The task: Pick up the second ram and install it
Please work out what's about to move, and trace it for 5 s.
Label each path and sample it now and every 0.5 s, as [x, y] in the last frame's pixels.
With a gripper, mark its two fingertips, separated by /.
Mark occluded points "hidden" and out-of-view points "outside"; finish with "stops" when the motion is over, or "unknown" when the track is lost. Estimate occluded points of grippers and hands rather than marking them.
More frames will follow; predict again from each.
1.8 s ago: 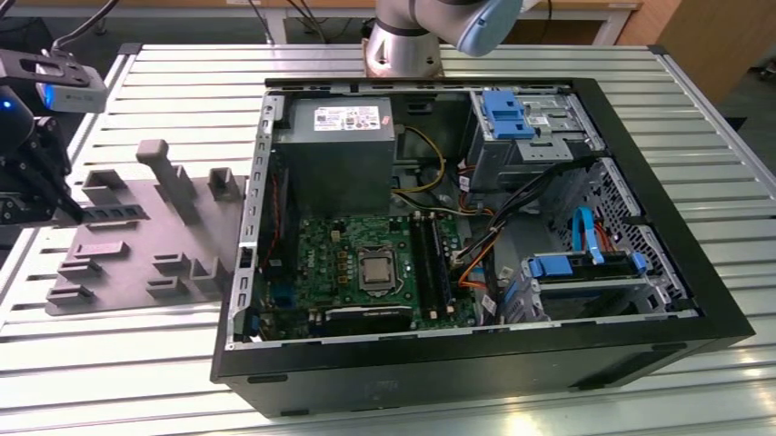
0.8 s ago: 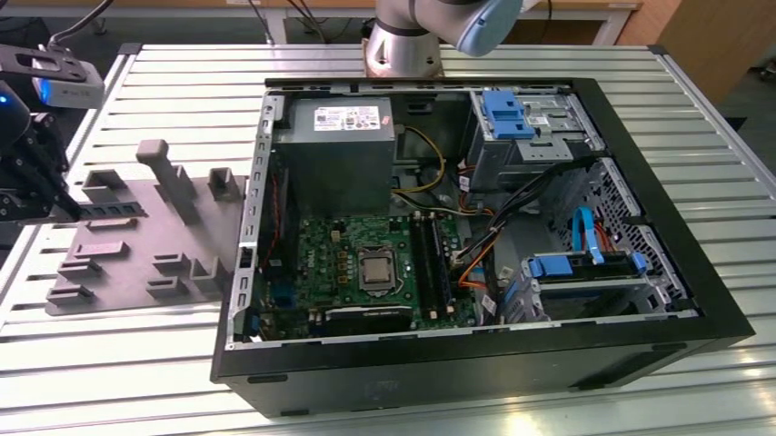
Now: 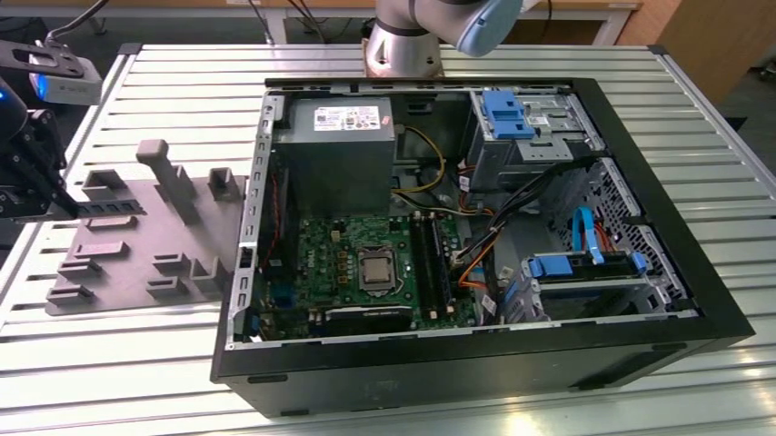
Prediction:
RAM stick: [78, 212] [76, 210] [74, 209] [73, 207] [71, 205] [70, 203] [69, 201] [67, 199] [66, 197] stops
gripper: [71, 230]/[70, 233] [69, 228]/[68, 232] [68, 227]/[67, 230] [66, 225]/[65, 228] [64, 223]/[63, 227] [62, 222]/[61, 225] [61, 220]/[59, 224] [59, 219]/[58, 222] [57, 217]/[56, 220] stops

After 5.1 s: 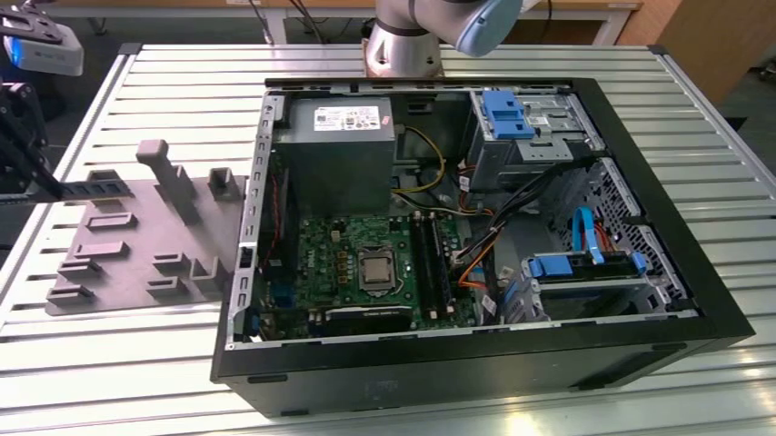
RAM stick: [62, 193] [60, 190] [58, 187] [56, 184] [53, 181] [50, 177] [47, 173] [44, 170] [41, 166] [38, 161] [35, 157]
gripper: [53, 213]/[52, 216] [51, 210]/[50, 214] [49, 208]/[47, 211] [46, 205]/[45, 209] [43, 201]/[41, 205] [40, 198]/[38, 202] [36, 195]/[35, 199] [33, 192]/[32, 195] [30, 188]/[28, 192] [26, 185]/[25, 188] [23, 181]/[21, 185]

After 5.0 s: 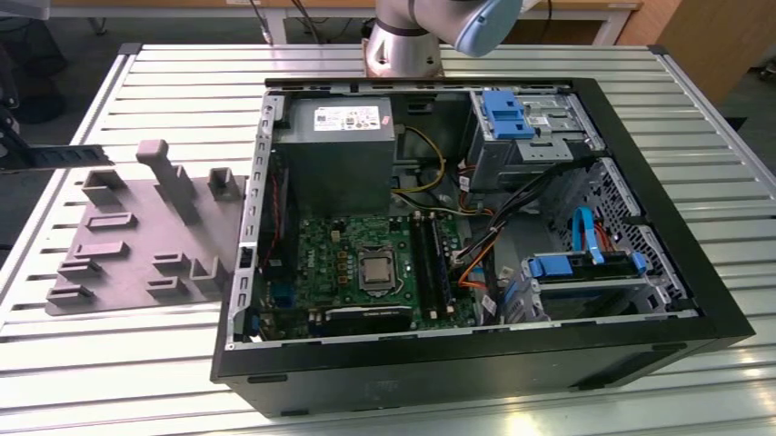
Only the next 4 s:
RAM stick: [35, 157] [32, 154] [29, 151] [25, 147] [22, 142] [19, 138] [17, 135] [14, 131] [11, 127]
gripper: [23, 181]/[21, 185] [20, 178]/[18, 181] [17, 174]/[15, 178] [14, 171]/[12, 174] [11, 167]/[9, 171] [8, 164]/[6, 167] [5, 160]/[3, 164] [2, 157]/[0, 161] outside

